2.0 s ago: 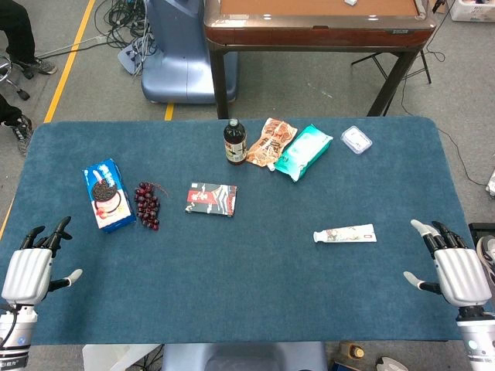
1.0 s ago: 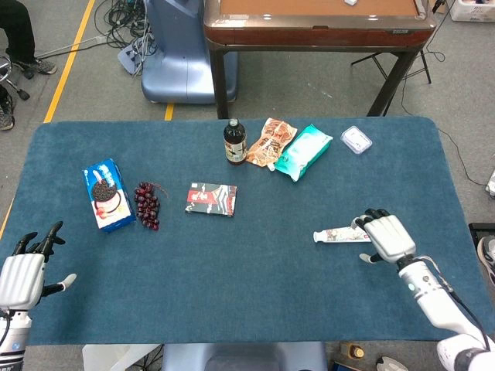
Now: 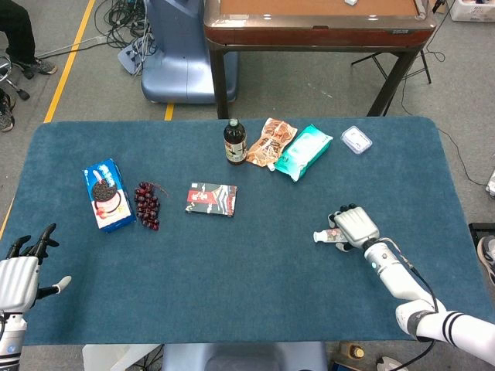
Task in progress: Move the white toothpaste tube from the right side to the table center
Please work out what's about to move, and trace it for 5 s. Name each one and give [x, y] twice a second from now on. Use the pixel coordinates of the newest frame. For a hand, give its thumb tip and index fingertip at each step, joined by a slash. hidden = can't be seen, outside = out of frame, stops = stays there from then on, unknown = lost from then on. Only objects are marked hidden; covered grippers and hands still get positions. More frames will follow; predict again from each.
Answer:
white toothpaste tube: [346, 234] [347, 235] [342, 235] [330, 234] [311, 233] [295, 234] [276, 233] [262, 234] [252, 236] [249, 237] [247, 239]
left robot hand: [70, 277]/[54, 224] [68, 278]/[52, 225] [71, 276]/[58, 223] [80, 270]/[76, 216] [102, 261]/[111, 208] [123, 262]/[146, 215] [149, 267]/[185, 231] [166, 272]/[208, 242] [176, 273]/[217, 245] [181, 273]/[220, 248] [184, 274]/[223, 251]
right robot hand: [336, 245]/[332, 226] [337, 245]/[334, 228] [332, 242]/[328, 227] [320, 234]/[314, 221] [303, 236]/[295, 224] [288, 240]/[274, 228] [269, 238]/[254, 227] [255, 240]/[239, 229] [245, 241]/[229, 231] [241, 242]/[225, 233] [240, 244]/[224, 235]

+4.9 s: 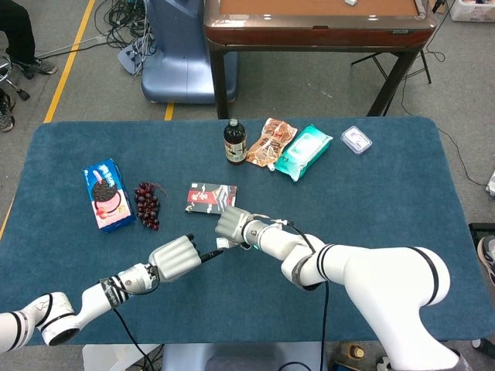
white toothpaste tube: [247, 239] [247, 240] [248, 240] [250, 241] [249, 241] [249, 241] [250, 242] [258, 239] [276, 235] [282, 234] [281, 234]
left robot hand: [184, 274]/[223, 250] [184, 274]/[223, 251] [184, 274]/[223, 251] [185, 273]/[224, 250] [184, 273]/[223, 250] [182, 273]/[221, 250] [178, 271]/[216, 248] [169, 271]/[207, 246] [156, 272]/[195, 242] [149, 270]/[186, 234] [129, 254]/[148, 210]
right robot hand: [240, 243]/[224, 235] [240, 247]/[224, 237] [241, 247]/[224, 237] [242, 248]/[226, 238] [242, 249]/[225, 239] [241, 250]/[225, 239] [241, 249]/[226, 238] [248, 247]/[233, 236] [267, 243]/[251, 232] [278, 235]/[253, 215] [311, 220]/[291, 191]

